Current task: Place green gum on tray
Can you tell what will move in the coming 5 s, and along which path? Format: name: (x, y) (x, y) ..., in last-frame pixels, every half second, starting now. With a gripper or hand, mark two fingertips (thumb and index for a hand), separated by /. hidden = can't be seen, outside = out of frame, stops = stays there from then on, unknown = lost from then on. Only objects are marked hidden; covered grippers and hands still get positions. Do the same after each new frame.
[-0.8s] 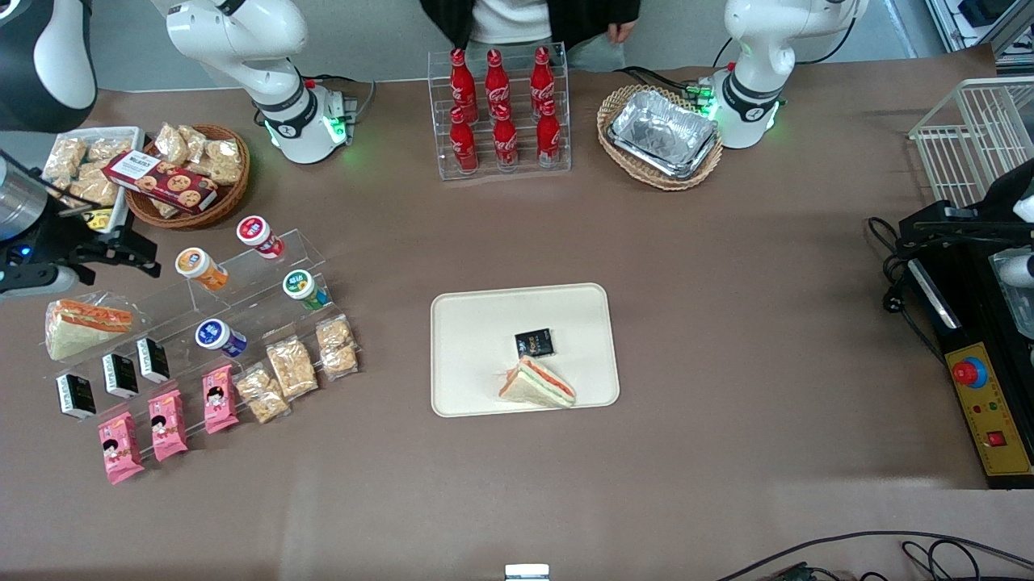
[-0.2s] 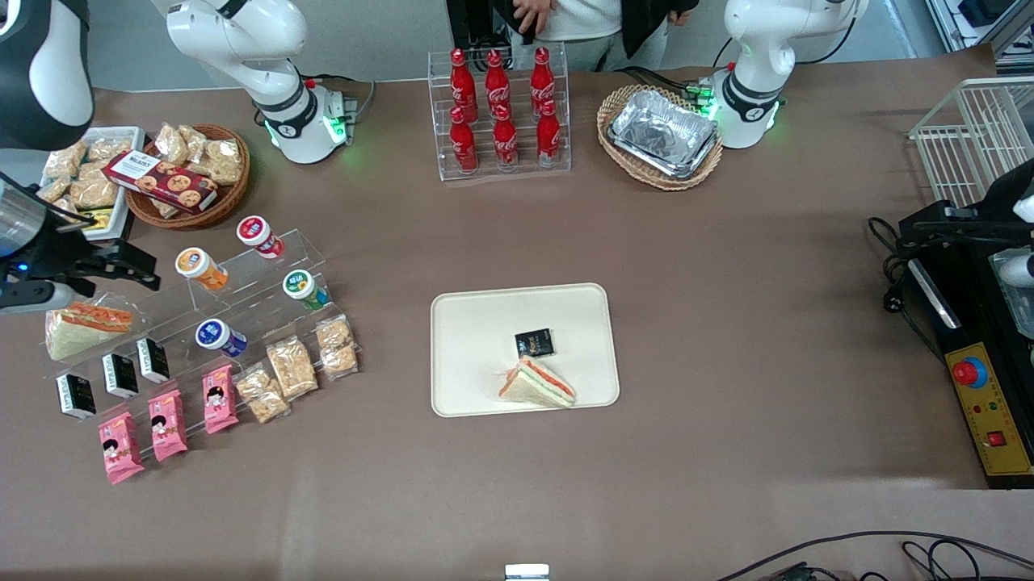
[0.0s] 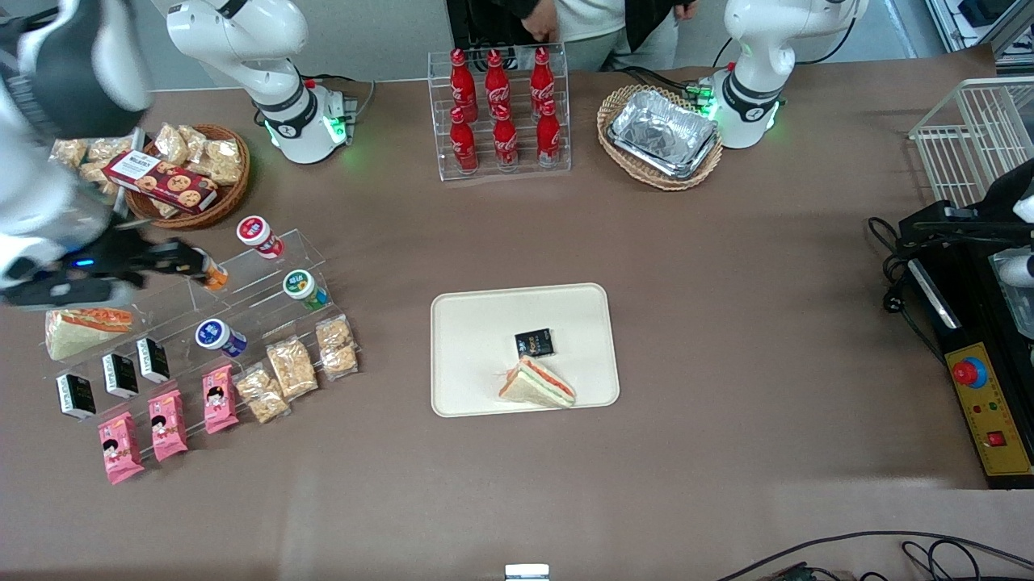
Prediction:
green gum bottle with white lid: (305, 289) (305, 289) (305, 289) (305, 289) (305, 289) (305, 289) (352, 285) (398, 280) (444, 276) (457, 294) (467, 310)
human hand on the left: (554, 26)/(546, 40) (700, 10)/(693, 26) outside outside outside (924, 35)/(897, 47) outside outside outside outside outside
gripper: (153, 282)/(211, 279) (223, 243)/(280, 241) (220, 266)/(272, 263) (264, 292)/(309, 289) (271, 292)/(315, 289) (290, 294)/(317, 292) (239, 276)/(270, 272) (292, 219)/(326, 219) (425, 267)/(455, 270) (457, 304)/(482, 308) (454, 311)/(479, 314)

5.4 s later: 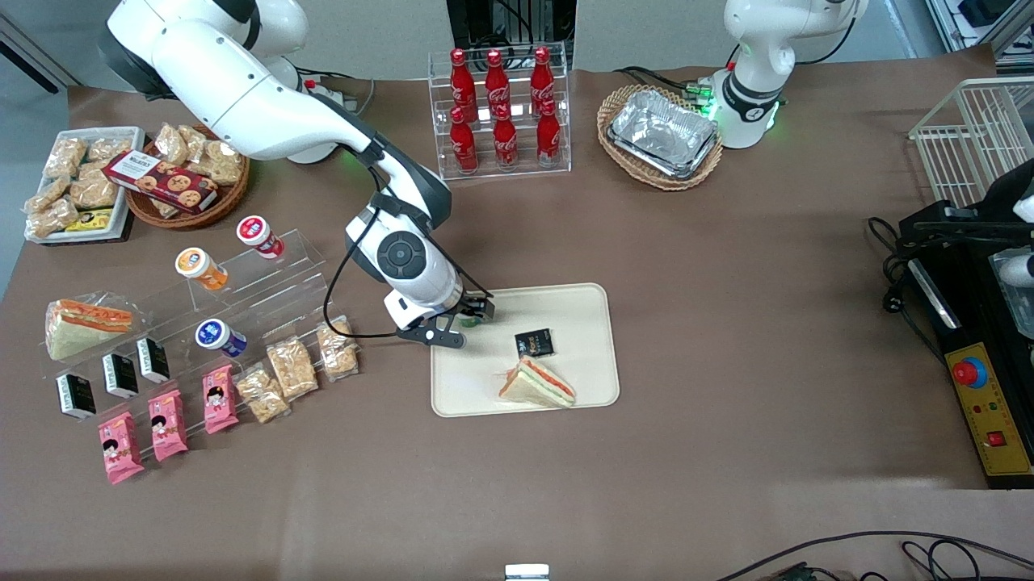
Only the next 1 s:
gripper: (445, 310)/(483, 317) (400, 299)/(445, 308) (221, 258)/(277, 263)

